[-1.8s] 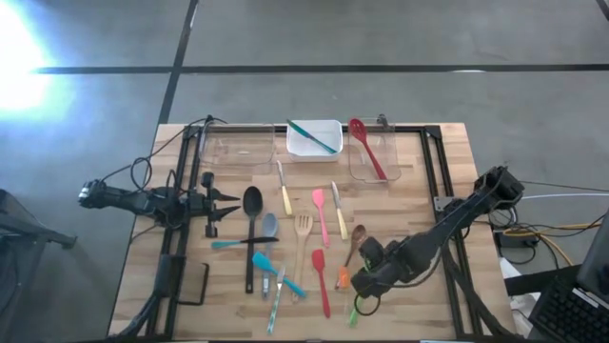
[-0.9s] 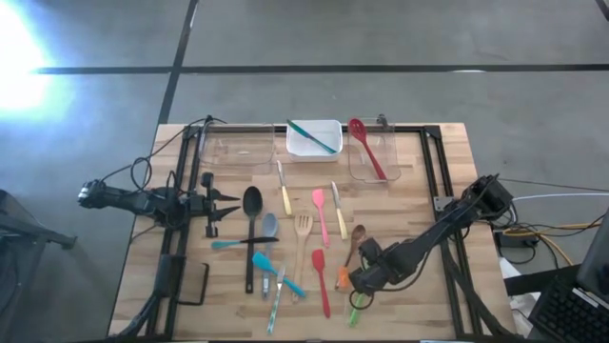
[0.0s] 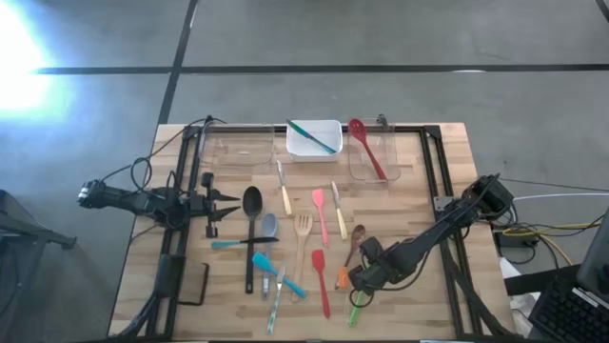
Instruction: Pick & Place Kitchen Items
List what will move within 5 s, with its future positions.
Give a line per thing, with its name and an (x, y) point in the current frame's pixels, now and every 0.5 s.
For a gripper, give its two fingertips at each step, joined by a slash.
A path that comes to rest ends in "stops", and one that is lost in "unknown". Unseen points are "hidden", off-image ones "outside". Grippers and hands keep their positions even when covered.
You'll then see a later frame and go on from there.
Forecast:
green silicone spatula: (361, 293) (364, 294) (367, 295) (367, 296) (366, 296) (366, 296) (366, 296) (366, 296) (367, 295) (369, 294) (375, 290)
robot's right gripper: (363, 275)/(379, 266) (364, 273)/(377, 263) (361, 267)/(372, 257) (366, 276)/(376, 264) (375, 278)/(384, 263) (354, 283)/(365, 268) (363, 281)/(375, 265) (362, 285)/(373, 269) (364, 281)/(374, 265) (362, 277)/(374, 264) (368, 270)/(372, 266)

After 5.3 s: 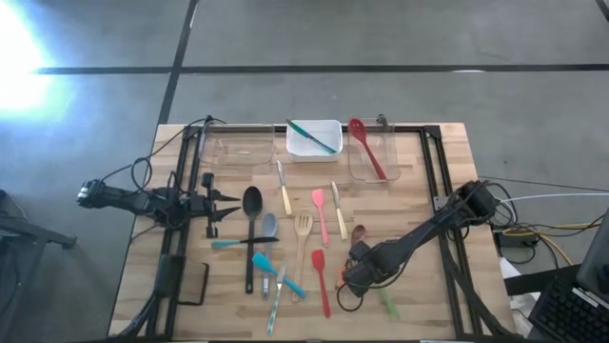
green silicone spatula: (380, 289) (386, 272) (383, 260) (375, 242) (355, 221) (326, 201) (304, 193) (300, 194) (299, 195) (293, 191) (277, 172)
robot's left gripper: (242, 202)/(242, 209) (242, 202)/(242, 208) (241, 201)/(242, 208) (241, 201)/(241, 208) (242, 200)/(241, 207) (246, 201)/(244, 217) (263, 193)/(263, 210) (299, 192)/(298, 209) (310, 196)/(309, 206) (305, 201)/(305, 203) (274, 167)/(275, 170)
robot's right gripper: (370, 271)/(373, 268) (381, 258)/(381, 258) (373, 245)/(373, 245) (367, 228)/(367, 228) (350, 206)/(350, 205) (315, 193)/(315, 192) (300, 185)/(300, 185) (297, 187)/(297, 187) (296, 189)/(296, 188) (298, 189)/(299, 188) (337, 181)/(342, 174)

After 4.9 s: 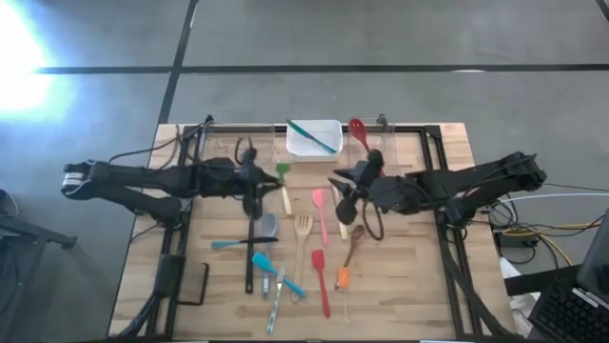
green silicone spatula: (283, 181) (252, 138) (244, 134) (244, 136) (244, 138) (244, 140) (242, 148) (245, 154) stops
robot's left gripper: (283, 178)/(283, 181) (249, 143)/(250, 145) (231, 137)/(232, 139) (230, 138)/(230, 140) (226, 146)/(227, 148) (228, 152)/(228, 153) (230, 159)/(230, 161) (234, 152)/(236, 158) (226, 144)/(229, 151) (227, 144)/(231, 150) (203, 176)/(208, 183)
robot's right gripper: (330, 178)/(334, 172) (344, 188)/(348, 184) stops

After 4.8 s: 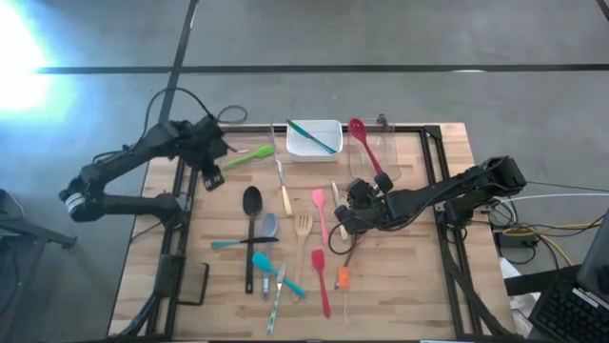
robot's left gripper: (213, 168)/(216, 174) (212, 167)/(216, 173) (211, 163)/(215, 170) (196, 149)/(201, 156) (208, 147)/(212, 153) (197, 150)/(203, 156) (240, 169)/(243, 176) (262, 181)/(264, 189) (268, 183)/(270, 190) (266, 183)/(268, 191) (266, 190)/(267, 197)

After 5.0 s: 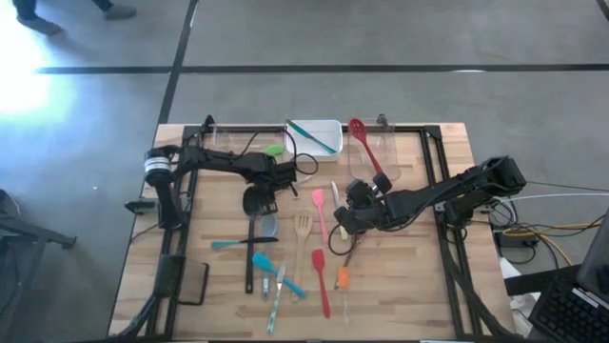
knife with cream handle: (285, 188) (285, 190) (291, 183) (300, 168) (309, 153) (294, 160) (287, 167) stops
robot's left gripper: (266, 190)/(267, 197) (267, 192)/(268, 196) (269, 190)/(270, 194) (274, 170)/(275, 175) (292, 158)/(293, 163) (297, 171)/(297, 176) (292, 184)/(290, 188) stops
robot's right gripper: (348, 189)/(350, 187) (349, 189)/(351, 187) (349, 189)/(351, 187) (349, 189)/(351, 187) (351, 185)/(354, 184) (346, 190)/(348, 189) (312, 205)/(313, 202) (309, 185)/(313, 179) (297, 188)/(301, 177) (282, 178)/(286, 170) (285, 177)/(286, 175)

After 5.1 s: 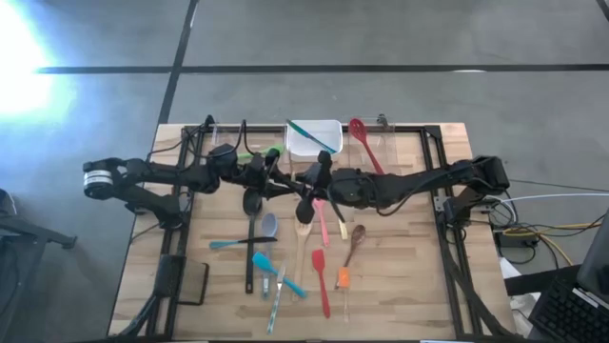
knife with cream handle: (290, 166) (312, 146) (314, 119) (313, 115) (311, 116) (311, 126) (312, 136) stops
robot's left gripper: (297, 184)/(294, 191) (298, 177)/(294, 194) (291, 187)/(285, 205) (284, 186)/(277, 205) (271, 184)/(267, 203) stops
robot's right gripper: (285, 178)/(287, 175) (309, 153)/(311, 151) (318, 130)/(320, 129) (313, 128)/(314, 126) (315, 132)/(316, 130) (316, 138)/(318, 137) (316, 142)/(320, 137) (314, 136)/(320, 130) (314, 140)/(317, 134) (336, 173)/(337, 170) (357, 213)/(357, 213)

